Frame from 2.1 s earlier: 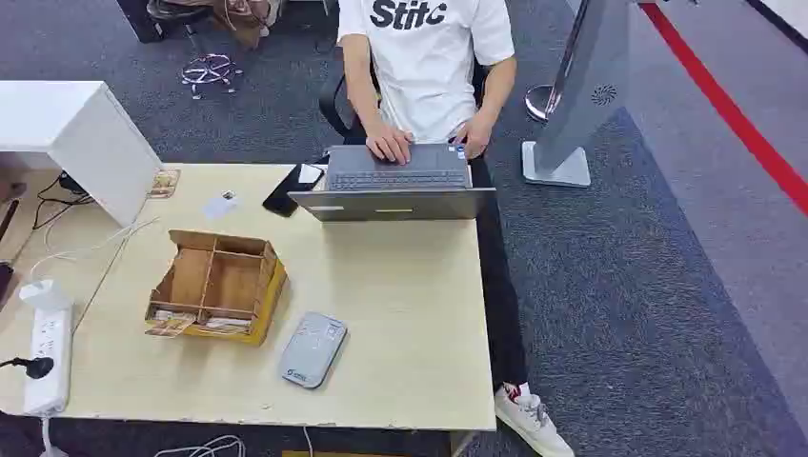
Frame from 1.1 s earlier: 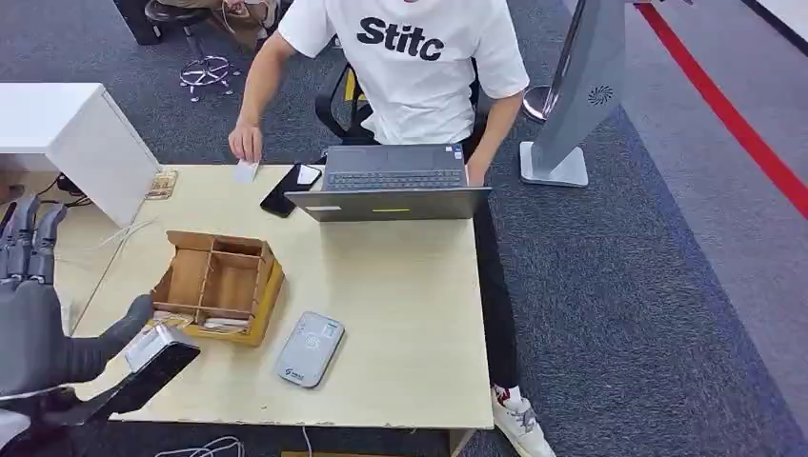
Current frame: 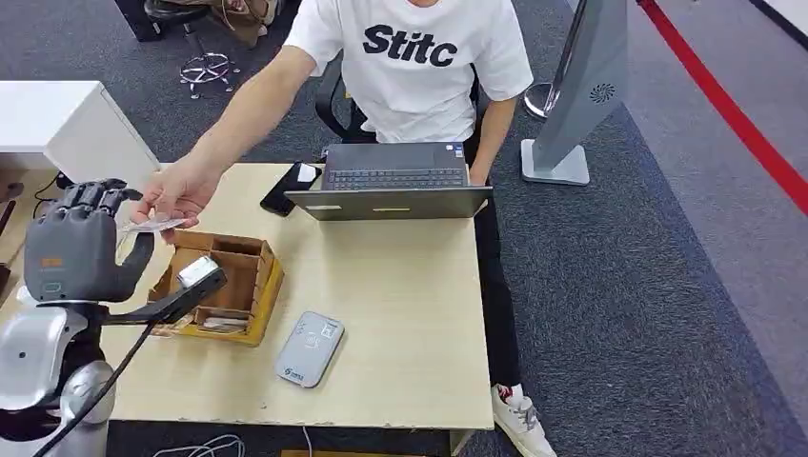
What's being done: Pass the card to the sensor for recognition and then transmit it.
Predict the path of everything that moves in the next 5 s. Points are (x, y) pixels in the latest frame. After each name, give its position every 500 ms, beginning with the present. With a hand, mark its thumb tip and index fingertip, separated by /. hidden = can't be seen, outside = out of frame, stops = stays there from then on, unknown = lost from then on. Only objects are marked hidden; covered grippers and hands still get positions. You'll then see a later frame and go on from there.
white ID card: (154, 225) (141, 217) (174, 267) (218, 341) (226, 369) (246, 353) (270, 326) (280, 339) (284, 357) (281, 352) (249, 306)
left robot hand: (146, 235)/(138, 196) (135, 223)/(136, 211) (166, 275)/(168, 263) (203, 348)/(207, 337) (217, 373)/(222, 361) (241, 356)/(244, 344) (268, 329)/(269, 316) (275, 343)/(276, 330) (279, 361)/(282, 346) (277, 355)/(279, 340) (243, 310)/(245, 296)
human hand on the left: (162, 218)/(157, 227) (151, 207)/(164, 227) (170, 180)/(149, 189) (165, 187)/(151, 187) (175, 185)/(151, 185) (242, 248)/(222, 253) (323, 328)/(311, 338) (299, 298)/(282, 304) (236, 234)/(211, 249) (310, 199)/(304, 235) (289, 201)/(274, 222)
human hand on the right: (471, 181)/(478, 202) (471, 181)/(478, 202) (487, 193)/(491, 205) (487, 202)/(494, 212) (482, 206)/(487, 215) (482, 207)/(486, 216) (482, 207)/(486, 217) (482, 207)/(486, 217) (482, 207)/(486, 217) (461, 166)/(477, 187) (460, 161)/(475, 182)

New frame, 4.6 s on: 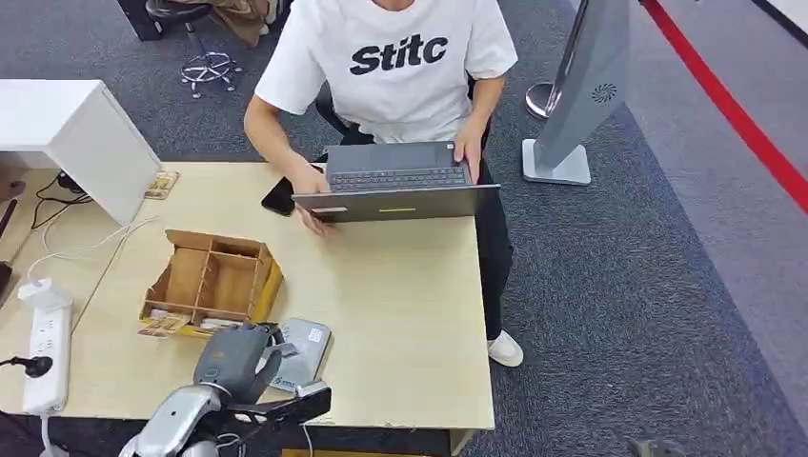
white ID card: (280, 351) (241, 295) (206, 249) (193, 234) (212, 185) (227, 194) (239, 201) stops
left robot hand: (276, 353)/(279, 338) (235, 299)/(237, 285) (199, 255)/(201, 242) (194, 259)/(192, 232) (214, 301)/(198, 216) (212, 353)/(217, 273) (209, 389)/(230, 312) (207, 360)/(220, 283) (202, 363)/(213, 286) (197, 366)/(206, 289) (189, 345)/(196, 293)
human hand on the left: (324, 192)/(323, 232) (280, 203)/(261, 220) (246, 219)/(210, 218) (244, 232)/(202, 233) (227, 160)/(214, 159) (284, 129)/(274, 132) (335, 105)/(329, 112) (361, 115)/(362, 124) stops
human hand on the right: (457, 158)/(475, 181) (461, 162)/(475, 182) (463, 165)/(476, 183) (466, 169)/(483, 188) (482, 182)/(508, 209) (479, 182)/(504, 208) (477, 182)/(499, 207) (476, 181)/(496, 207) (477, 181)/(497, 208) (477, 181)/(497, 208) (478, 187)/(498, 215)

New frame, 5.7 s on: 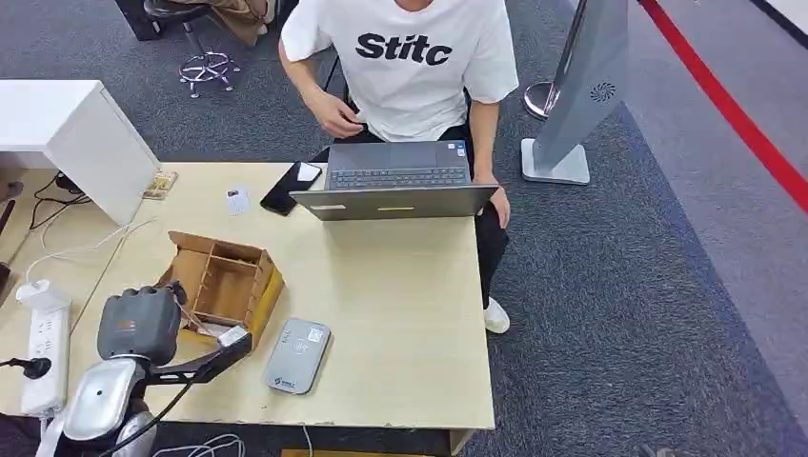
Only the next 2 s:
yellow printed card: (191, 318) (165, 228) (148, 212) (164, 194) (173, 183)
left robot hand: (178, 316)/(183, 298) (134, 221)/(145, 211) (110, 216)/(122, 206) (44, 262)/(46, 241) (5, 290)/(0, 263)
human hand on the left: (355, 117)/(360, 129) (169, 169)/(154, 175) (150, 198)/(136, 199) (164, 182)/(155, 183) (173, 173)/(165, 173)

